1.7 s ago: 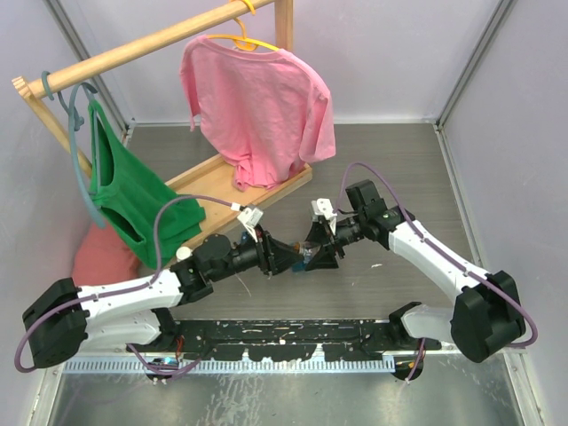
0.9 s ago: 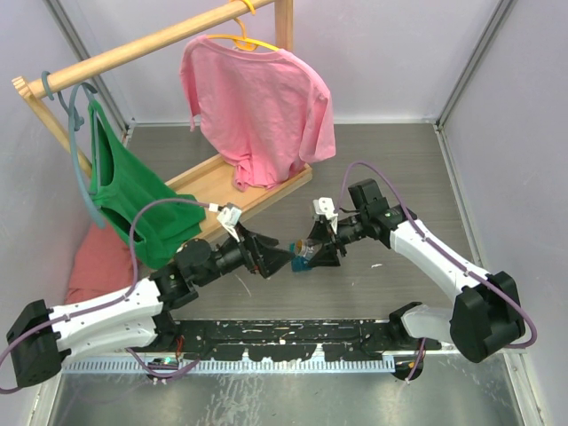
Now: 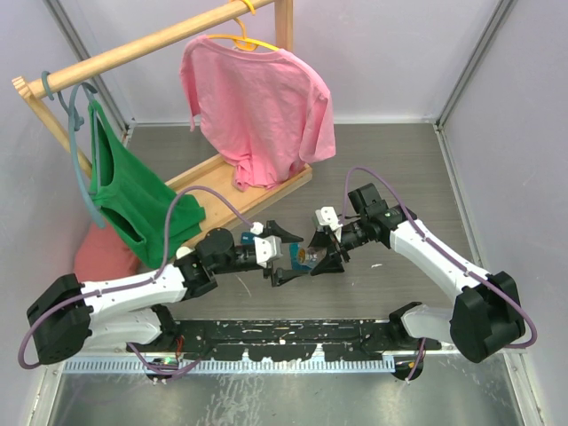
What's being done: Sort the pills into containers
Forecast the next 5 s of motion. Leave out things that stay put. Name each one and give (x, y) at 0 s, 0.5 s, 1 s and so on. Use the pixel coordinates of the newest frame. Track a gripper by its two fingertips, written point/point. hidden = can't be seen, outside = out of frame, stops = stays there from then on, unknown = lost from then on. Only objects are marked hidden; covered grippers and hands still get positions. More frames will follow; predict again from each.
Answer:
robot's left gripper: (303, 241)/(308, 271) (305, 245)/(309, 268) (307, 250)/(309, 264) (303, 249)/(308, 259) (302, 247)/(309, 248) (299, 248)/(310, 250) (284, 250)/(299, 276) (295, 237)/(303, 273) (305, 245)/(307, 266) (307, 250)/(308, 262) (301, 248)/(306, 255)

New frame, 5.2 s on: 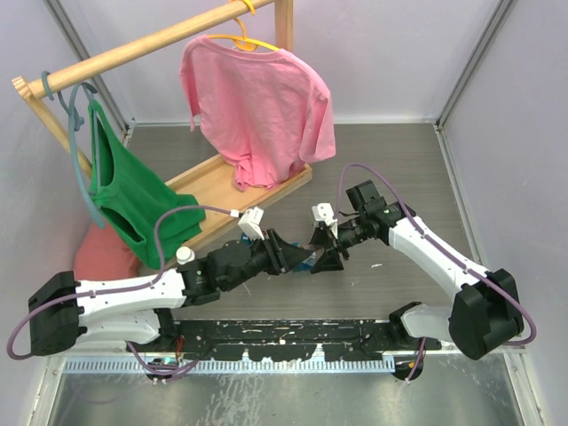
robot's left gripper: (300, 252)/(307, 251) (296, 250)/(312, 246) (279, 256)/(297, 279) (286, 232)/(297, 268) (303, 242)/(306, 267) (305, 245)/(307, 264) (306, 250)/(307, 261) (302, 250)/(307, 254) (299, 253)/(306, 250) (299, 253)/(307, 248) (291, 257)/(311, 252)

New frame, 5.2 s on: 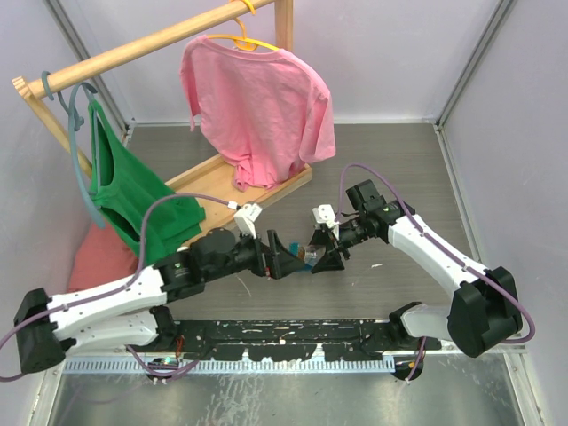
clear pill bottle: (312, 253) (312, 254) (313, 255) (313, 255) (313, 255) (312, 254) (313, 251) (322, 241) (335, 223) (368, 147) (379, 113)
gold bottle cap: (301, 254) (301, 255) (301, 256) (301, 256) (302, 255) hidden hidden hidden (226, 282) hidden hidden
robot's left gripper: (283, 256)/(304, 262) (282, 249)/(293, 283) (302, 241)/(305, 268) (305, 244)/(307, 266) (306, 249)/(307, 263) (299, 248)/(306, 250) (265, 253)/(273, 250) (213, 272)/(226, 271) (208, 272)/(234, 270) (231, 267)/(257, 269) (238, 269)/(263, 273)
robot's right gripper: (311, 270)/(306, 252) (311, 270)/(306, 252) (312, 271)/(306, 254) (312, 272)/(306, 254) (312, 272)/(306, 254) (312, 270)/(306, 252) (313, 270)/(307, 252) (318, 260)/(314, 243) (328, 240)/(327, 222) (368, 94)/(385, 78) (353, 120)/(354, 96)

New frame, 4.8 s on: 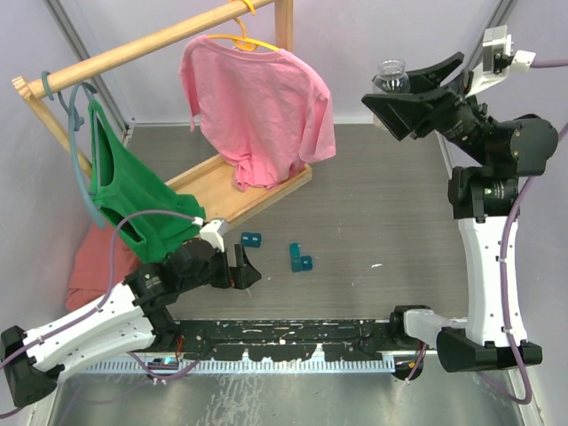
clear pill bottle: (390, 92) (354, 157) (331, 220) (321, 236) (312, 252) (308, 258) (308, 256) (308, 256) hidden hidden hidden
robot's left gripper: (235, 271)/(260, 274) (248, 263)/(270, 271) (250, 251)/(269, 269) (230, 243)/(257, 254) (217, 242)/(246, 250) (213, 243)/(242, 250) stops
robot's right gripper: (364, 95)/(373, 77) (337, 170)/(338, 149) (320, 235)/(318, 214) (317, 262)/(313, 243) (313, 270)/(308, 253) stops

